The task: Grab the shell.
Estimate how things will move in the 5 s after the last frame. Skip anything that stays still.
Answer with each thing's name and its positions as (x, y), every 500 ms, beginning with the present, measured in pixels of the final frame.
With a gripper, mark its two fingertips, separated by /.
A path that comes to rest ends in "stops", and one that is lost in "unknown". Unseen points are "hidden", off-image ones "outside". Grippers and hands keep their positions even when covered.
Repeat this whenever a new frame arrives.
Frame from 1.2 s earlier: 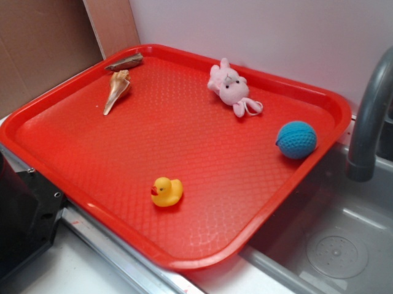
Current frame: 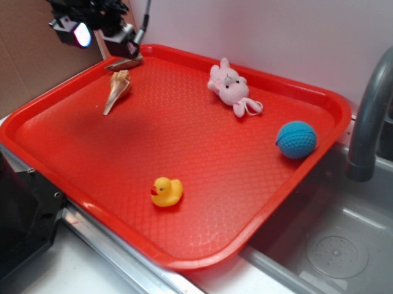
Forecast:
tan conch shell: (118, 89) (118, 89) (125, 70) stops
black robot gripper: (79, 45)/(120, 56) (71, 70)/(111, 79) (82, 83)/(120, 91) (102, 86)/(126, 92) (89, 66)/(102, 70) (83, 48)/(94, 52) (86, 45)/(108, 51) (90, 57)/(127, 66) (91, 62)/(129, 67) (95, 63)/(132, 66) (98, 63)/(134, 65)

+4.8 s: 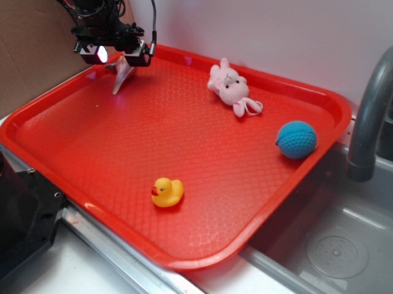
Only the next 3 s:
tan conch shell: (124, 70) (125, 70) (128, 68) (130, 66) (130, 65) (126, 58) (123, 37)
black robot gripper: (98, 63)/(134, 66) (100, 63)/(134, 66) (113, 67)/(137, 71) (114, 70)/(144, 74) (118, 68)/(146, 72) (116, 59)/(143, 64) (117, 36)/(146, 45)

